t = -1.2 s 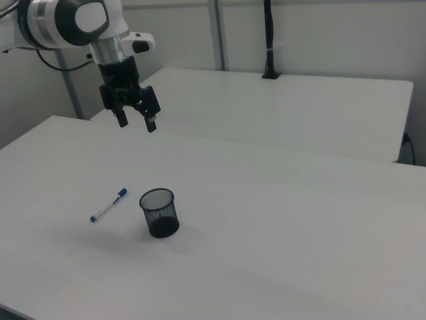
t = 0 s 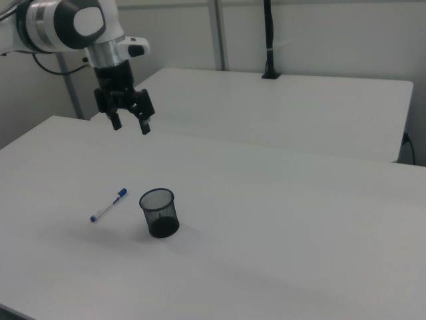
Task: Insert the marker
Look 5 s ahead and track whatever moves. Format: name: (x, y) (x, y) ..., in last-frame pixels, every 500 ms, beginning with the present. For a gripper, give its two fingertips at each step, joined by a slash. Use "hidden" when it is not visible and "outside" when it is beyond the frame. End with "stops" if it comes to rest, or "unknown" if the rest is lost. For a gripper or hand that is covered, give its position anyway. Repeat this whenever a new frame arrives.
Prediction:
blue and white marker: (109, 205) (109, 205) (109, 205) (109, 205) (109, 205) (109, 202) (120, 165) (133, 153) (148, 169) (163, 186) (163, 196)
gripper: (148, 133)/(122, 129) (126, 148)/(100, 147) (126, 173)/(105, 170) (128, 188)/(113, 185) (123, 196)/(112, 194) (119, 196)/(115, 196) (122, 163)/(118, 162) (153, 135)/(149, 134) (172, 161)/(168, 160) (175, 172)/(169, 171) (171, 168)/(153, 164)

